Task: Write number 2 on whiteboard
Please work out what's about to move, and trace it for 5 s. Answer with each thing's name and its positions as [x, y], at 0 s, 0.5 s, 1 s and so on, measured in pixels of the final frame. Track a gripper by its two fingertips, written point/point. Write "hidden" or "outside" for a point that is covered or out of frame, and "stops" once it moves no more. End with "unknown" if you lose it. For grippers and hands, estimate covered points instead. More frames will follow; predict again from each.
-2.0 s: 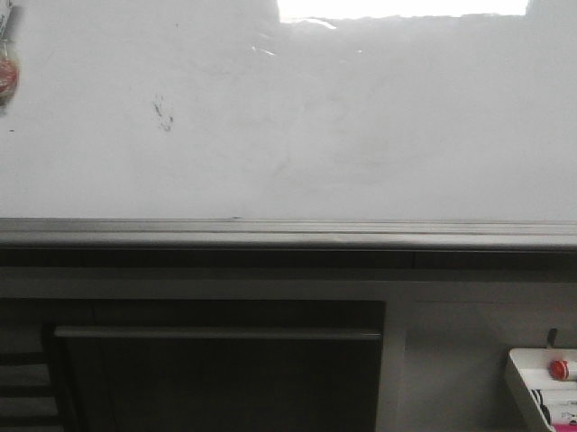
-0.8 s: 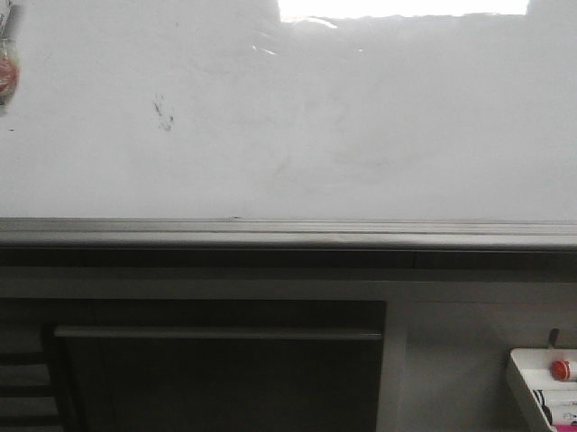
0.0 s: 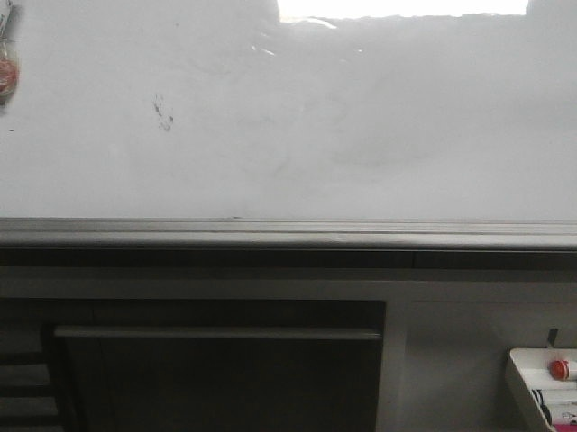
black marker with taped red magnet: [5, 56] [5, 56] [5, 56] [5, 56] [5, 56] [5, 56] [1, 59] [9, 9] [137, 43] [258, 52] [261, 47]
left gripper: outside outside outside outside [7, 113]/[0, 106] outside outside outside [85, 135]/[94, 108] [202, 149]/[206, 119] [204, 143]/[208, 113]
right gripper: outside outside outside outside outside outside outside outside [542, 65]/[518, 52] [429, 24]/[407, 13] [320, 22]/[312, 7]

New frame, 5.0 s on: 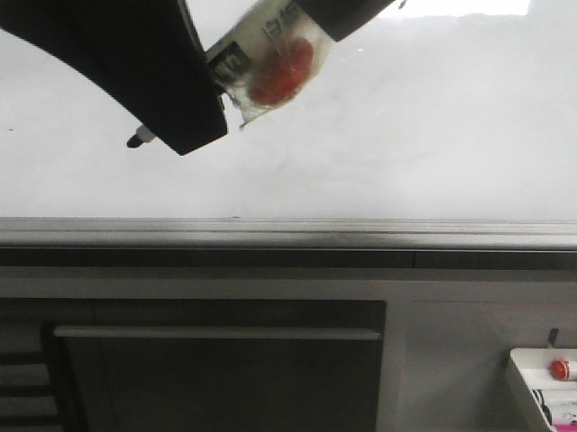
black marker with taped red magnet: [261, 47] [257, 47] [253, 51] [250, 54] [290, 35] [434, 20] [554, 39] [507, 29] [396, 38] [362, 69] [379, 101]
left gripper: [204, 143]/[208, 113] [200, 142]/[205, 113] [194, 145]/[200, 116] [191, 145]/[196, 117] [195, 141]/[196, 112] outside outside outside outside outside outside
right gripper: [320, 22]/[312, 7] [323, 20]/[314, 5] [319, 27]/[309, 11] [316, 33]/[304, 16] [314, 33]/[302, 16] outside outside outside [397, 26]/[377, 13] [404, 52]/[384, 39] [419, 84]/[398, 72]

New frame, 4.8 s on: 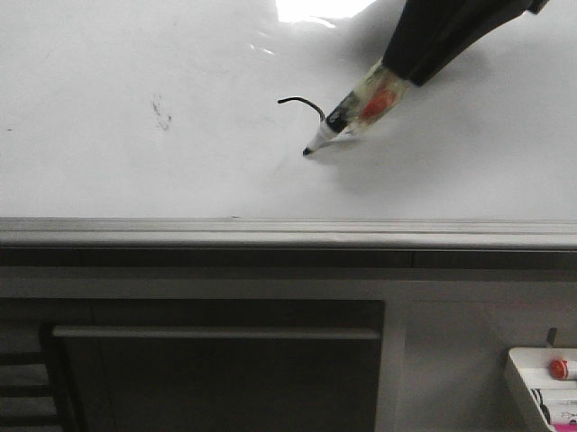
black marker with taped red magnet: [371, 96] [389, 109] [332, 27] [275, 13] [245, 5] [249, 6] [250, 6] [189, 12] [62, 28] [5, 40] [6, 43]
left gripper: outside outside outside outside [211, 98]/[208, 69] [219, 83]/[215, 55] [218, 71]/[214, 45] [158, 71]/[155, 48] outside outside outside
right gripper: [411, 77]/[391, 65] [430, 93]/[408, 82] [391, 12]/[379, 1] outside outside outside outside outside outside outside outside

